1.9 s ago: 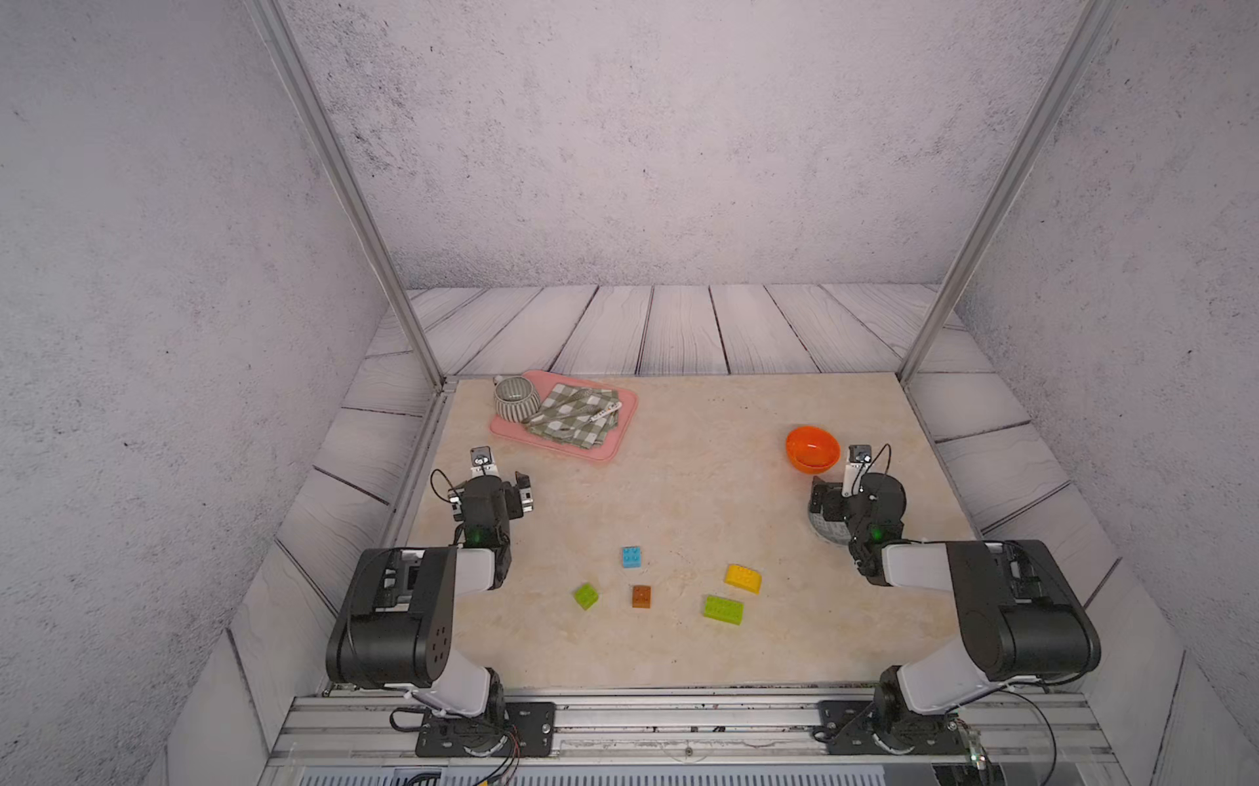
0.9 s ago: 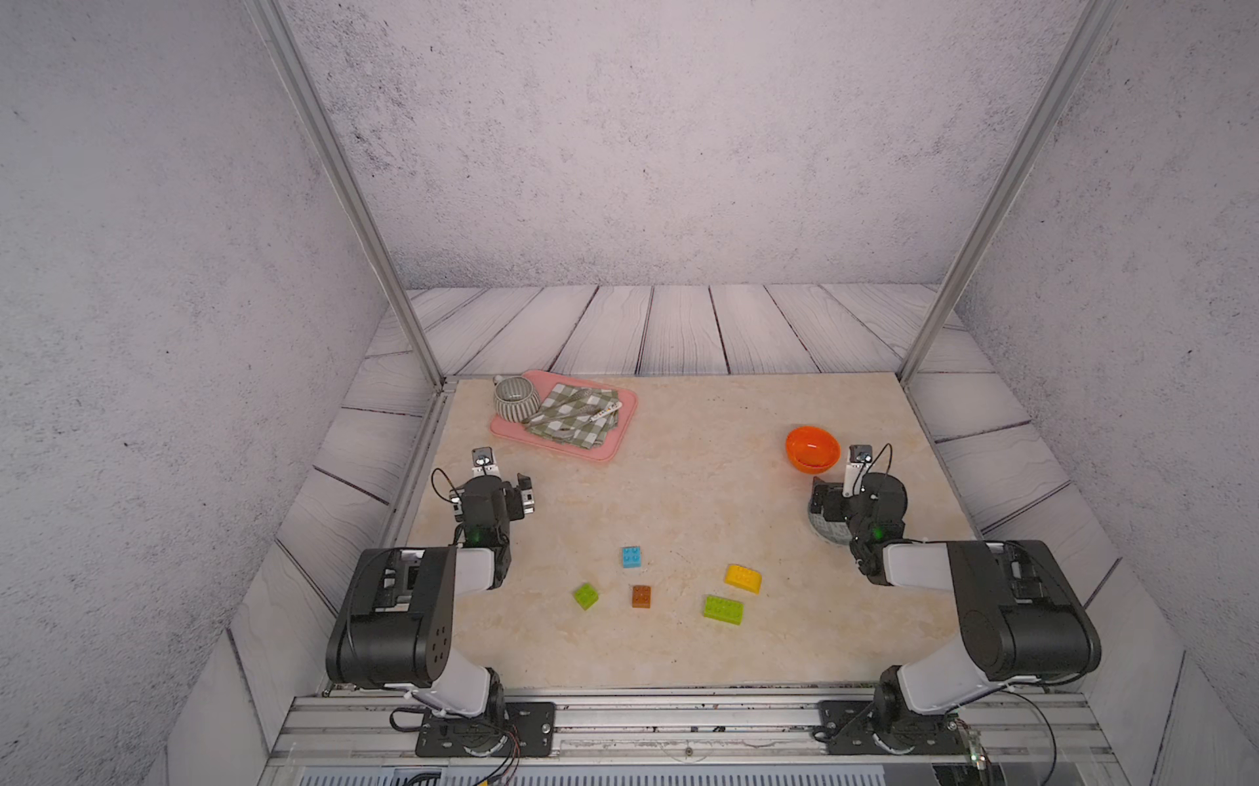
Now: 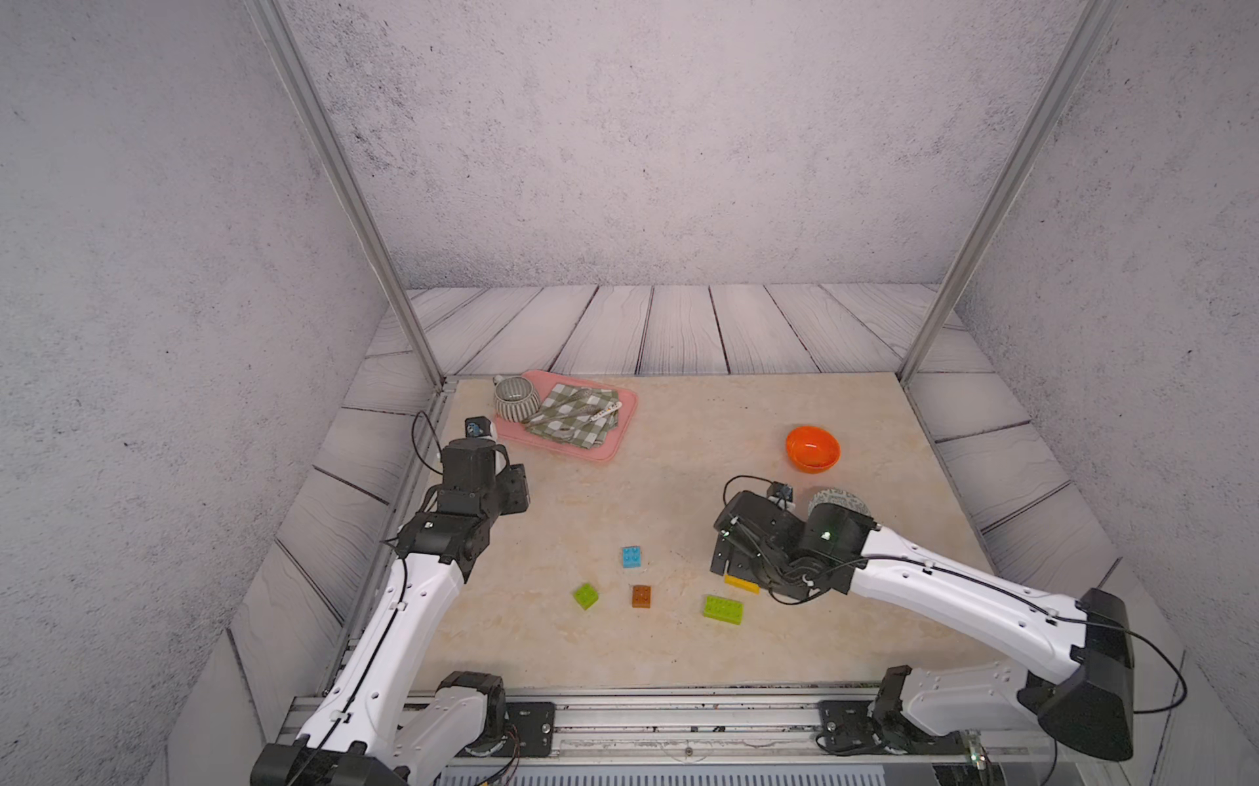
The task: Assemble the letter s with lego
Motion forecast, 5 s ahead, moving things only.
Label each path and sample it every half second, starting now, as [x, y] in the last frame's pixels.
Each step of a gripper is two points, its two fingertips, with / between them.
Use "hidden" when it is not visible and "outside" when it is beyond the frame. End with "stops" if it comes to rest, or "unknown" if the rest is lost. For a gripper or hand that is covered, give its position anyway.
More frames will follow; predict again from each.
long green lego brick: [724, 609] [724, 609] [724, 609] [722, 611] [721, 608] [679, 552] stops
robot's right gripper: [721, 553]/[776, 572] [695, 586]/[747, 606] [689, 594]/[742, 610] [698, 600]/[751, 614] [702, 603]/[741, 612] [659, 547]/[695, 546] [669, 552]/[702, 550] [659, 545]/[708, 544] [624, 590]/[669, 587] [629, 597]/[659, 595] [637, 594]/[654, 593]

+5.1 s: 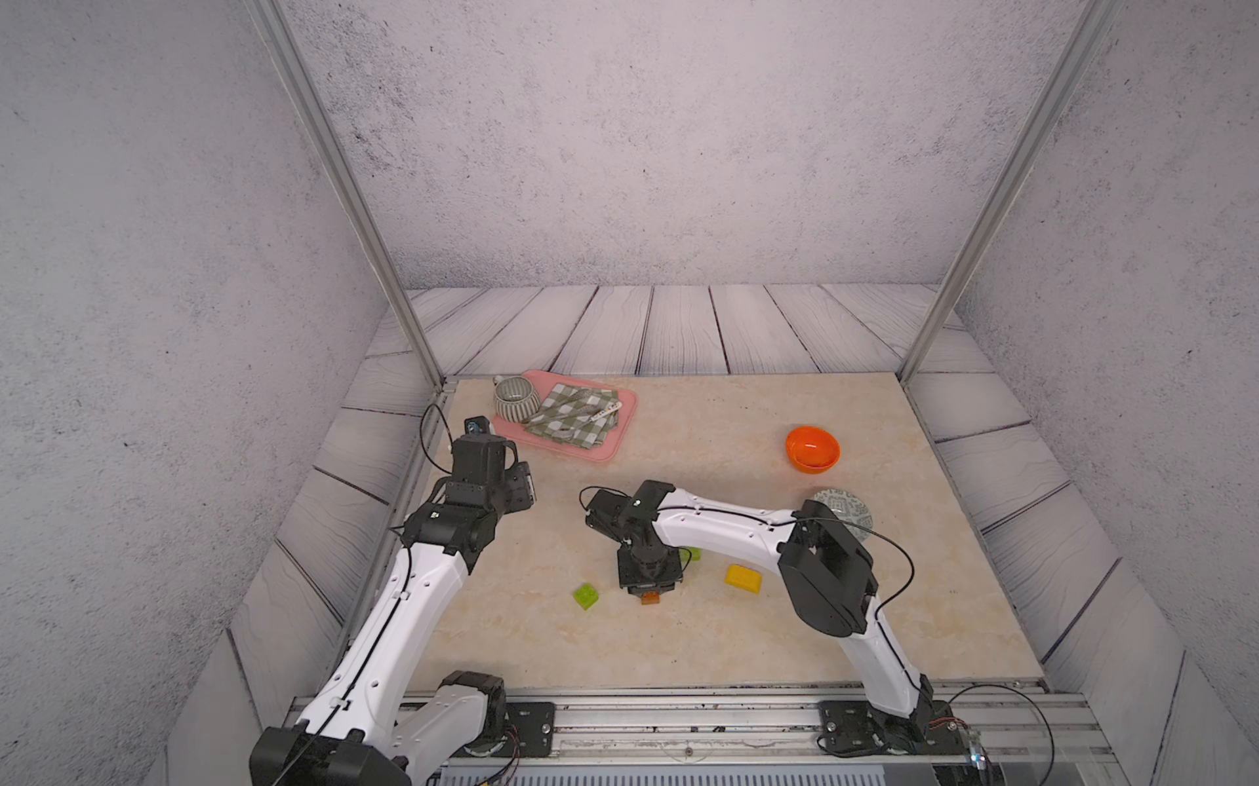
small brown lego brick: [649, 593] [700, 538] [698, 542] [694, 544] stops
robot's right gripper: [641, 590]/[658, 589] [692, 537]/[708, 536] [689, 544]/[705, 542] [686, 545]/[702, 543] stops

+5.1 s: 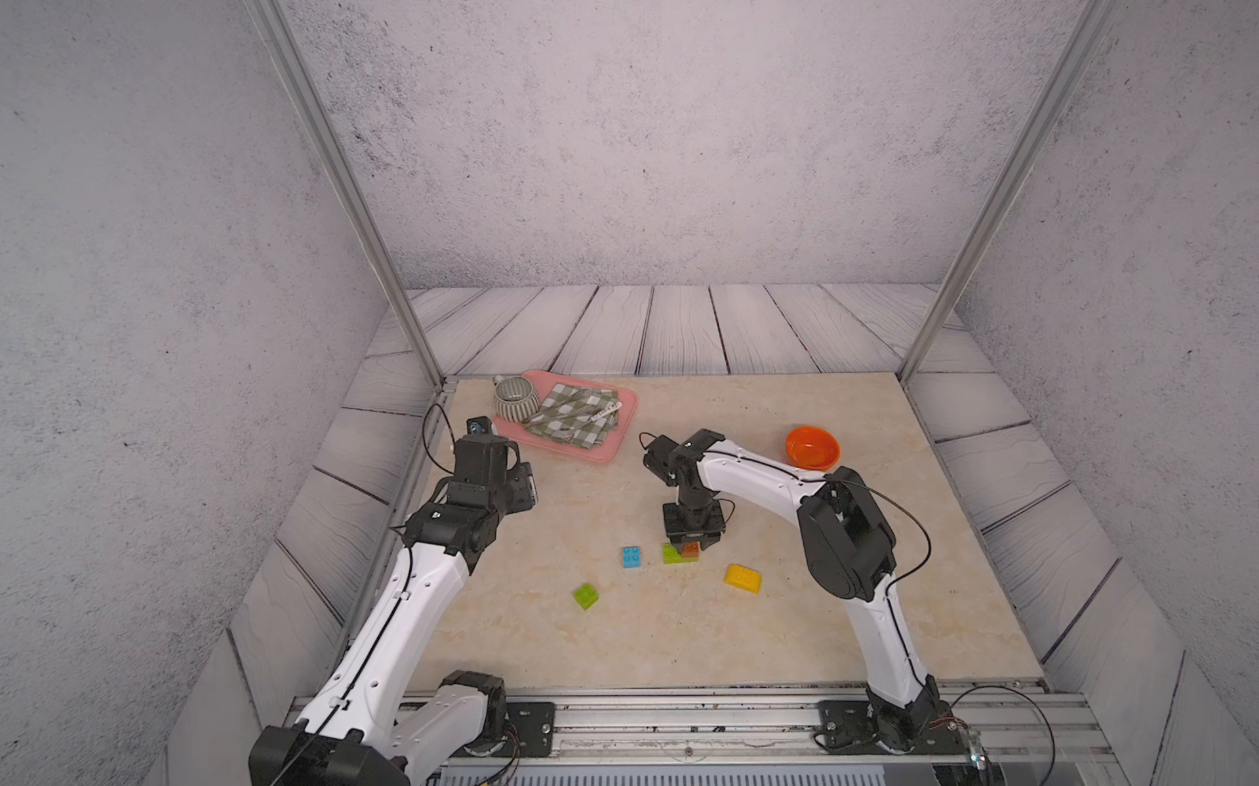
small blue lego brick: [632, 556] [632, 556] [632, 556] [632, 556] [635, 558] [656, 572] [685, 591] stops
robot's left gripper: [488, 483]/[526, 475] [489, 484]/[526, 476] [611, 524]/[630, 524] [618, 563]/[646, 561] [625, 557]/[646, 556] [668, 582]/[684, 583] [677, 588]/[699, 589] [659, 542]/[694, 539] [584, 500]/[617, 493] stops
robot's right gripper: [679, 550]/[701, 548] [674, 515]/[707, 512] [736, 495]/[771, 494] [757, 510]/[792, 510] [761, 510]/[796, 510] [764, 510]/[797, 509] [766, 513]/[796, 510] [768, 520]/[792, 504] [739, 593]/[748, 566] stops

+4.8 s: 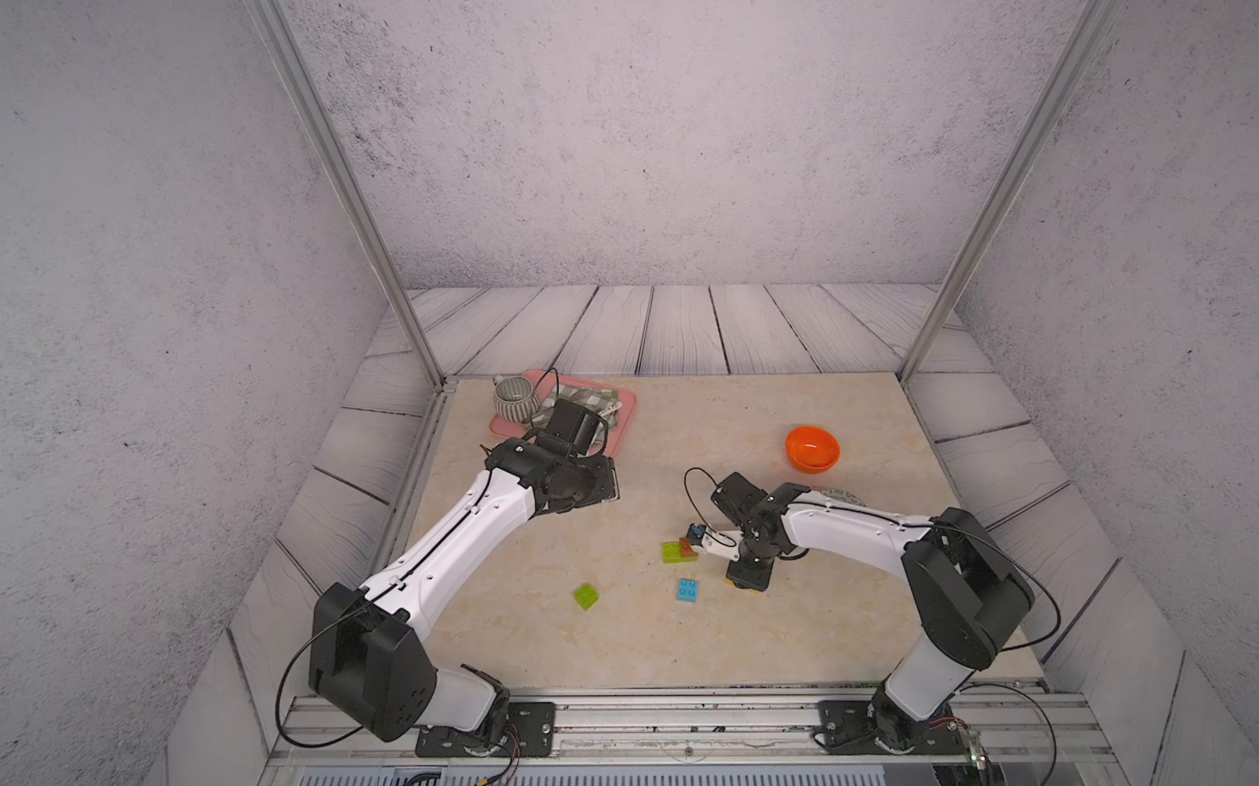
long yellow lego brick: [744, 578] [744, 578] [726, 564] [702, 581] [697, 582] [696, 583] [696, 586] hidden hidden hidden hidden
robot's left gripper: [584, 494]/[616, 486] [576, 489]/[608, 480] [566, 487]/[598, 477] [560, 493]/[592, 483] stops
robot's right gripper: [739, 586]/[745, 564] [739, 587]/[746, 564] [724, 575]/[727, 559] [699, 591]/[702, 575] stops

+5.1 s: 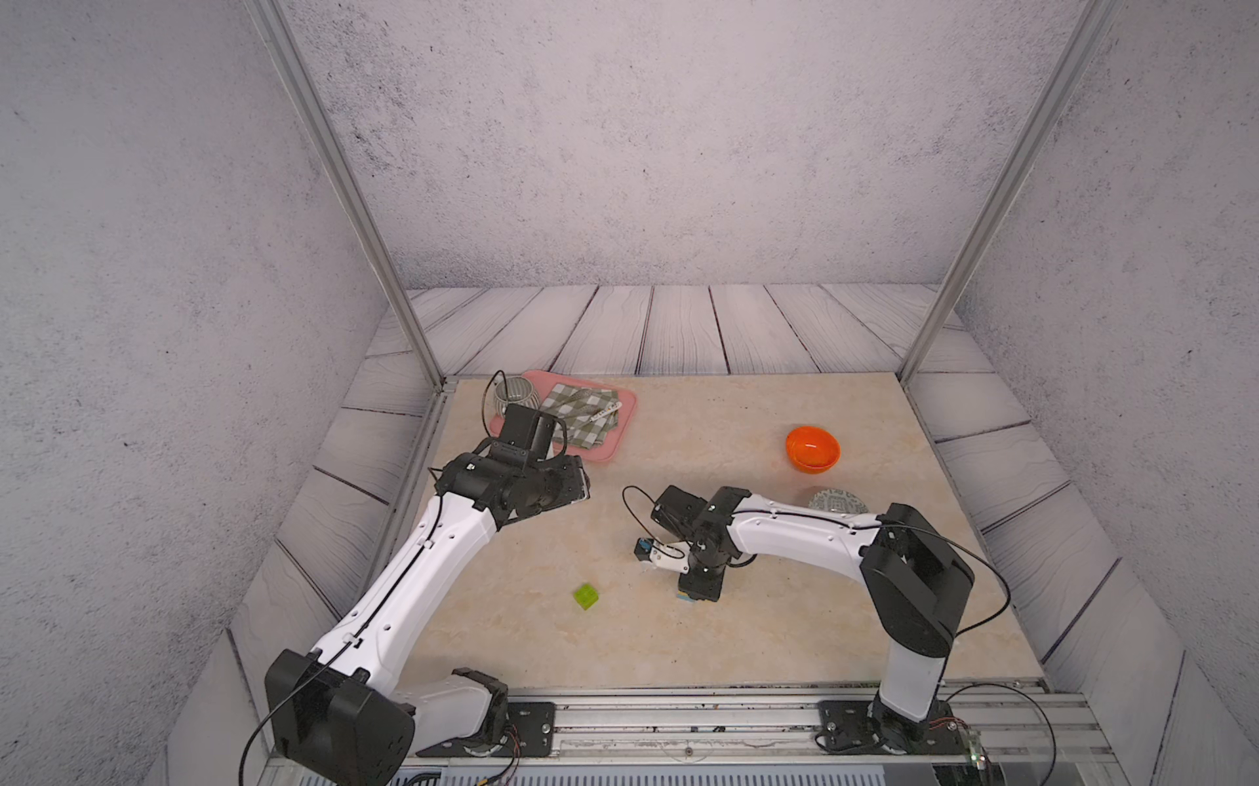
small blue lego brick: [687, 589] [687, 589] [688, 586] hidden hidden hidden hidden hidden hidden [712, 538] [689, 564]
long yellow lego brick: hidden [694, 588] hidden [712, 527] [724, 536] [730, 540] [733, 538] [737, 533] [741, 530] [724, 538] [696, 560]
small green lego brick: [586, 595] [586, 595] [586, 595] [586, 595] [586, 595] [592, 594] [643, 575] [673, 578] stops
robot's left gripper: [556, 492]/[588, 482] [553, 493]/[585, 483] [550, 495]/[583, 486] [562, 572]/[602, 565] [564, 609]/[605, 592] [581, 603]/[609, 589] [633, 571]/[649, 568] [670, 581]/[686, 581] [665, 581]/[700, 580] [587, 525]/[619, 514] [556, 525]/[587, 510]
robot's right gripper: [695, 596]/[699, 579] [695, 596]/[699, 580] [696, 592]/[701, 576] [710, 535]/[715, 516] [726, 544]/[731, 526] [732, 549]/[738, 531] [734, 546]/[740, 527] [740, 539]/[746, 520] [744, 539]/[749, 520] [723, 548]/[728, 530] [688, 561]/[694, 546]

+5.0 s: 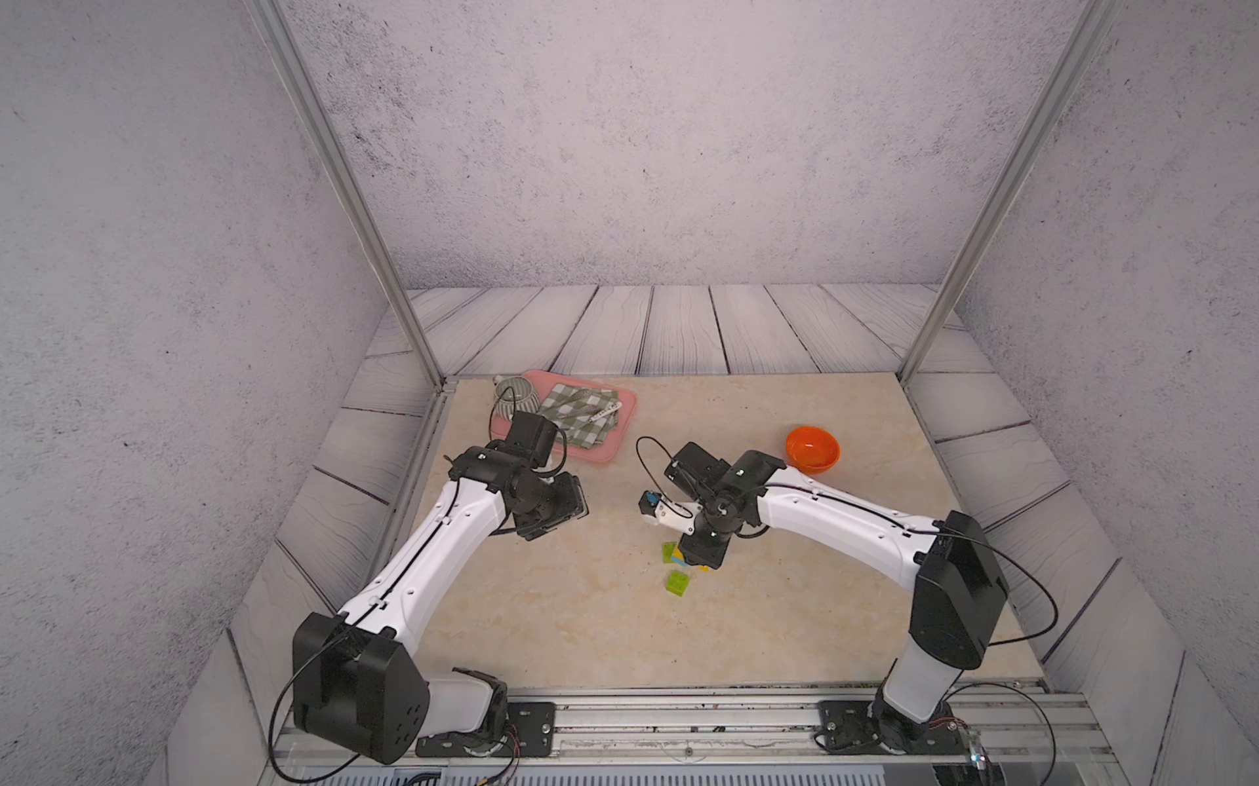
small blue lego brick: [689, 564] [679, 572] [675, 577] [671, 578] [671, 578] [671, 578] [669, 582] [670, 582] [669, 582] hidden hidden
long yellow lego brick: [696, 560] [689, 568] [687, 575] [681, 574] [681, 576] [680, 576] [679, 580] [678, 582] [677, 582] hidden hidden
robot's right gripper: [688, 561]/[694, 546] [683, 573]/[690, 558] [680, 583]/[687, 568] [674, 580]/[681, 565] [674, 582]/[681, 567] [673, 584]/[679, 569] [673, 587]/[679, 572] stops

